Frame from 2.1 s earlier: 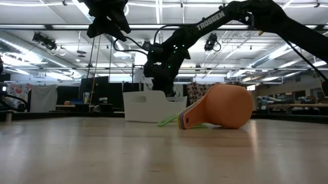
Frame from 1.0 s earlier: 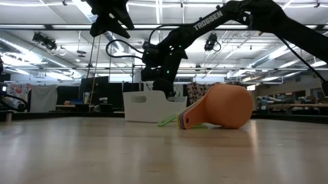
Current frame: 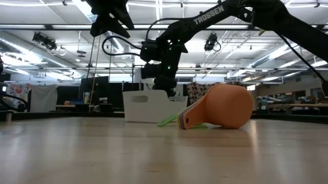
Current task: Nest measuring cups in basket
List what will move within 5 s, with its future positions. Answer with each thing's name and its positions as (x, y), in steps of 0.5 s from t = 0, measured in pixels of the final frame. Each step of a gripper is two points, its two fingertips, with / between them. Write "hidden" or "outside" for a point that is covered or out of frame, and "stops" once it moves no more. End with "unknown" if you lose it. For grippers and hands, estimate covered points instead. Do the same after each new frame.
robot's left gripper: (130, 37)/(135, 30) (130, 37)/(135, 30) (130, 37)/(135, 30) (130, 37)/(135, 30) (130, 37)/(134, 29) (122, 38)/(124, 30) (122, 37)/(124, 28) (123, 39)/(125, 31) stops
robot's right gripper: (156, 109)/(156, 109) (156, 110)/(158, 111) (156, 110)/(157, 111) (159, 111)/(156, 112) (163, 113)/(158, 112) (153, 102)/(146, 101) (158, 103)/(150, 101) (157, 118)/(149, 115) (155, 113)/(148, 110) (150, 113)/(144, 109) (147, 114)/(142, 111)

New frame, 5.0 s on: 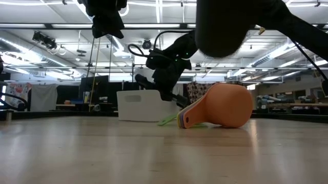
white plastic basket: (149, 106) (143, 106) (139, 106) (137, 106) (137, 106) (137, 106) (137, 106) (137, 106) (137, 106) (137, 106) (141, 107)
purple measuring cup: hidden hidden hidden (150, 86) (195, 51) (231, 56) hidden (249, 118) stops
robot's left gripper: (123, 39)/(125, 31) (123, 39)/(125, 31) (123, 39)/(125, 31) (123, 39)/(125, 31) (127, 36)/(128, 28) (132, 33)/(133, 25) (136, 29)/(138, 20) (136, 30)/(138, 21) (120, 47)/(124, 39) (96, 93)/(104, 90) (105, 117)/(113, 115)
robot's right gripper: (147, 114)/(142, 111) (140, 113)/(139, 112) (136, 109)/(135, 109) (145, 81)/(145, 81) (204, 44)/(204, 44) (237, 61)/(237, 62) (250, 109)/(250, 109) (257, 114)/(254, 115) (236, 83)/(233, 86) (214, 55)/(212, 58) (215, 55)/(213, 57)

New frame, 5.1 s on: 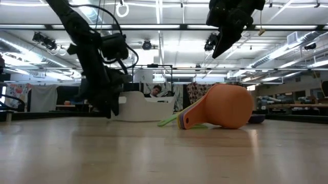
white plastic basket: (142, 107) (158, 107) (163, 107) (166, 107) (166, 107) (172, 108) (175, 108) stops
robot's left gripper: (110, 119)/(118, 117) (126, 112)/(132, 109) (133, 107)/(139, 100) (134, 116)/(140, 111) (139, 117)/(145, 113) (139, 111)/(145, 107) (149, 99)/(154, 93) (157, 96)/(162, 89) (167, 110)/(172, 103) (169, 115)/(174, 109) (171, 112)/(175, 105)
robot's right gripper: (215, 54)/(213, 57) (213, 54)/(211, 56) (207, 68)/(205, 70) (192, 97)/(191, 98) (174, 102)/(172, 103) (161, 93)/(159, 93) (174, 76)/(173, 76) (197, 91)/(198, 91) (204, 110)/(205, 110) (200, 110)/(200, 110) (200, 108)/(199, 109)

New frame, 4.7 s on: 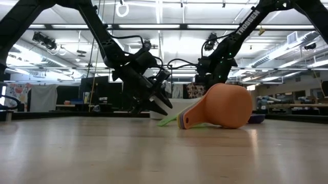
orange stack of nested measuring cups: (220, 107) (220, 107) (220, 107) (220, 107) (220, 107) (220, 107) (220, 107) (220, 107) (221, 107) (228, 107) (229, 107)
robot's left gripper: (169, 115)/(175, 109) (170, 111)/(175, 104) (168, 92)/(172, 85) (146, 85)/(151, 80) (143, 81)/(148, 75) (126, 49)/(130, 42) (113, 29)/(116, 20) (110, 26)/(114, 16) stops
robot's right gripper: (201, 110)/(201, 111) (199, 107)/(198, 108) (208, 102)/(208, 103) (188, 99)/(188, 100) (192, 92)/(191, 92) (196, 62)/(194, 63) (195, 40)/(186, 44) (201, 65)/(189, 69) (198, 92)/(184, 95) (204, 116)/(190, 117) (202, 130)/(195, 130)

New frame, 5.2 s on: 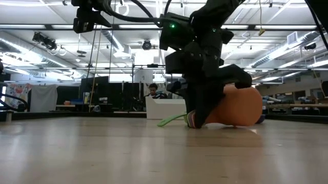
orange stack of nested measuring cups: (229, 106) (224, 105) (218, 105) (213, 104) (210, 105) (204, 107) (199, 107) (208, 106) (217, 104) (230, 104) (243, 106)
robot's left gripper: (111, 27)/(114, 16) (111, 27)/(114, 16) (112, 26)/(114, 16) (112, 26)/(114, 16) (113, 26)/(116, 16) (117, 22)/(120, 11) (117, 22)/(120, 11) (117, 22)/(120, 11) (121, 18)/(124, 7) stops
robot's right gripper: (201, 131)/(196, 131) (184, 122)/(181, 119) (178, 106)/(177, 103) (176, 104)/(176, 100) (178, 115)/(177, 110) (176, 129)/(171, 118) (168, 125)/(163, 112) (171, 119)/(166, 107) (183, 109)/(177, 97) (191, 103)/(182, 91) (201, 112)/(189, 102)

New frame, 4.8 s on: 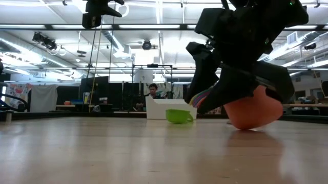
orange stack of nested measuring cups: (243, 106) (242, 106) (240, 107) (237, 109) stops
robot's left gripper: (122, 16)/(125, 5) (122, 16)/(125, 5) (122, 16)/(125, 5) (123, 16)/(125, 5) (124, 14)/(127, 3) (124, 15)/(127, 3) (133, 42)/(137, 33) (159, 70)/(165, 62) (158, 100)/(164, 94) (164, 107)/(171, 101) (163, 109)/(170, 104)
robot's right gripper: (200, 111)/(188, 101) (201, 113)/(189, 103) (193, 112)/(184, 101) (179, 95)/(171, 84) (155, 34)/(151, 30) (192, 19)/(188, 19) (210, 30)/(209, 34) (224, 46)/(224, 50) (228, 54)/(228, 56) (228, 53)/(228, 57) (225, 52)/(225, 56)

